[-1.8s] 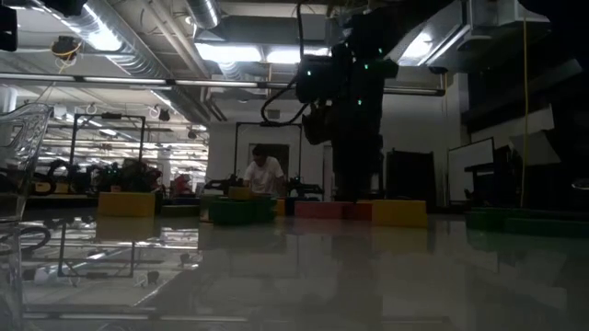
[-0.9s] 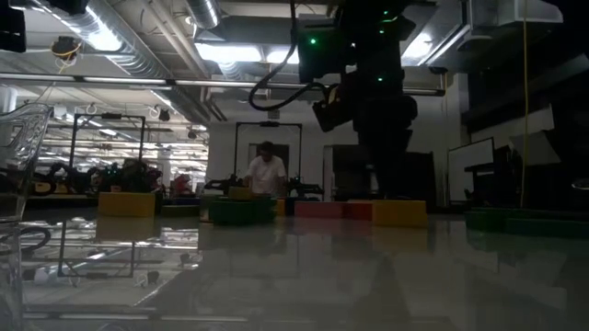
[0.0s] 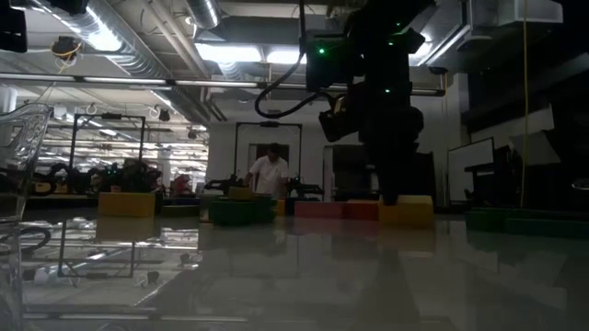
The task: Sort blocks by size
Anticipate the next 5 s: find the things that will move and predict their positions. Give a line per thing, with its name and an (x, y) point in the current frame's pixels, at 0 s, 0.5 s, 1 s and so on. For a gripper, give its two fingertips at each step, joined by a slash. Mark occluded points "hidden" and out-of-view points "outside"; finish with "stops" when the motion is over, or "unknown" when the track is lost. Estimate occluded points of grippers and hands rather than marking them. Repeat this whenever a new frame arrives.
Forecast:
large yellow block: (406, 211) (401, 213) (306, 126) (210, 39) (187, 5) hidden hidden hidden hidden hidden hidden
robot's left gripper: outside outside (52, 47)/(44, 19) (151, 34)/(150, 17) (165, 19)/(161, 4) (175, 14)/(173, 1) outside outside outside outside outside
robot's right gripper: (396, 223)/(394, 221) (385, 228)/(384, 225) (304, 179)/(305, 186) (186, 8)/(185, 24) outside outside outside outside outside (244, 22)/(244, 46) (270, 130)/(263, 137)

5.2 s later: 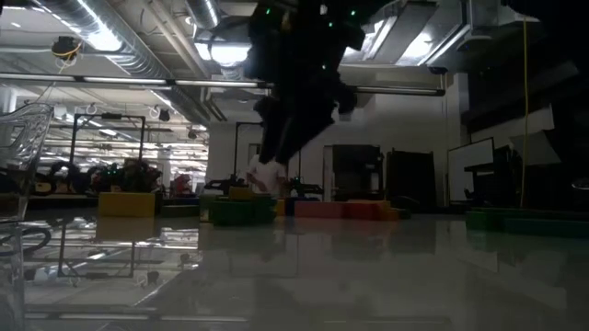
large green block: (257, 210) (257, 210) (265, 210) (271, 210) (269, 210) (269, 210) (274, 210) (284, 210) (253, 160) (209, 111) (194, 100)
flat yellow block: (243, 193) (243, 193) (243, 193) (243, 193) (243, 193) (243, 193) (243, 193) (244, 194) (271, 206) (288, 213) (288, 213)
robot's left gripper: outside outside outside outside outside outside outside outside (96, 49)/(88, 23) (153, 63)/(149, 63) (181, 78)/(181, 83)
robot's right gripper: (278, 163)/(262, 163) (284, 205)/(262, 196) (299, 209)/(276, 203) (300, 212)/(273, 200) (298, 211)/(271, 197) (296, 210)/(268, 196) (295, 212)/(265, 199) (299, 225)/(285, 219) (259, 173)/(252, 169) (196, 111)/(193, 107) (184, 101)/(182, 97)

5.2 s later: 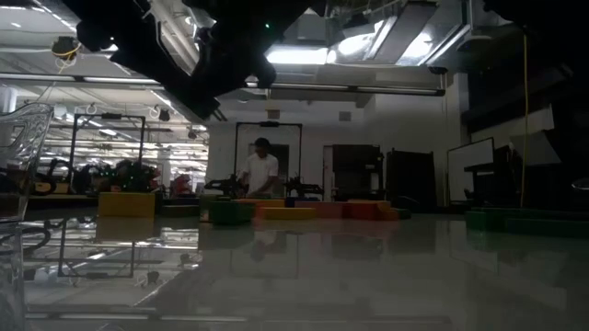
large green block: (193, 98) (191, 98) (155, 85) (119, 73) (93, 64) hidden hidden hidden hidden hidden hidden
robot's left gripper: (186, 82)/(187, 87) (186, 86)/(186, 88) (183, 87)/(183, 89) (168, 90)/(167, 90) outside outside outside outside outside (9, 76)/outside (148, 71)/(147, 57)
robot's right gripper: (184, 101)/(182, 98) (186, 103)/(183, 99) (197, 111)/(199, 101) (272, 153)/(267, 142) (324, 172)/(329, 172) (337, 177)/(344, 178) (333, 198)/(341, 197) (337, 208)/(347, 205) (340, 213)/(347, 211) (337, 161)/(343, 165) (325, 52)/(331, 69)

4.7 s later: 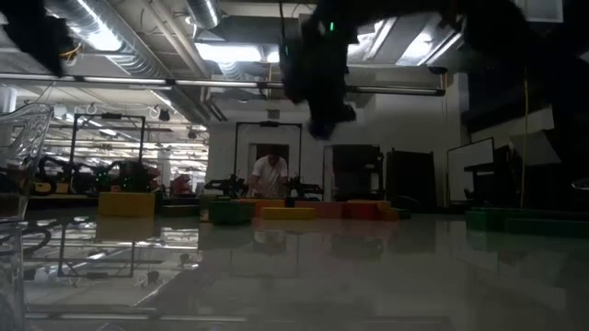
robot's left gripper: (64, 75)/(56, 58) (178, 70)/(180, 58) (189, 80)/(192, 71) (190, 80)/(193, 71) (194, 100)/(202, 94) (190, 143)/(202, 142) (190, 161)/(199, 164) (183, 179)/(189, 182) (176, 196)/(182, 199) (182, 195)/(185, 198) (184, 195)/(186, 196)
robot's right gripper: (316, 125)/(324, 134) (344, 5)/(350, 26) outside outside outside outside outside outside outside outside outside

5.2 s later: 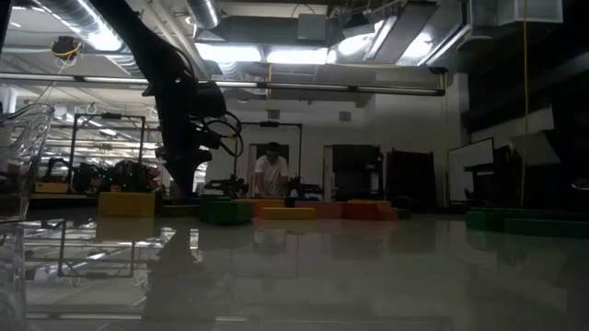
blue cylinder block: (184, 203) (184, 203) (186, 198) (211, 119) (224, 62) (212, 9) (208, 7) (206, 6) (244, 10) (371, 13) (488, 13)
robot's left gripper: (185, 195)/(186, 195) (184, 194)/(184, 194) (184, 190)/(184, 190) (204, 126)/(204, 125) (227, 67)/(227, 67) outside outside outside (234, 10)/outside (252, 39)/(242, 16) (262, 57)/(254, 39)
robot's right gripper: outside outside outside outside outside outside outside outside outside (372, 36)/(361, 41) outside

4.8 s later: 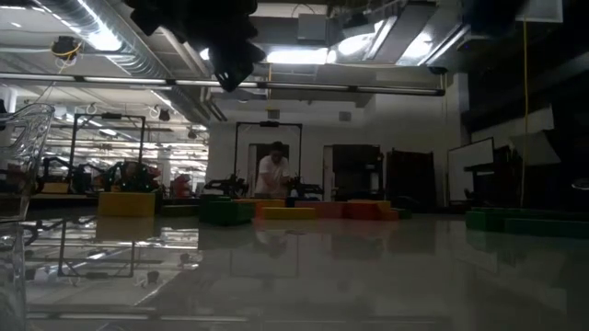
blue cylinder block: hidden hidden hidden hidden hidden hidden hidden (219, 128) (185, 64) hidden hidden
robot's left gripper: (261, 56)/(253, 37) (261, 56)/(253, 37) (262, 97)/(260, 89) (231, 135)/(239, 131) (208, 176)/(217, 175) (202, 200)/(212, 199) (202, 206)/(209, 206) (228, 174)/(232, 172) (110, 80)/(110, 71) (197, 33)/(195, 19) outside
robot's right gripper: (511, 20)/(489, 29) outside outside outside outside outside outside outside outside outside outside

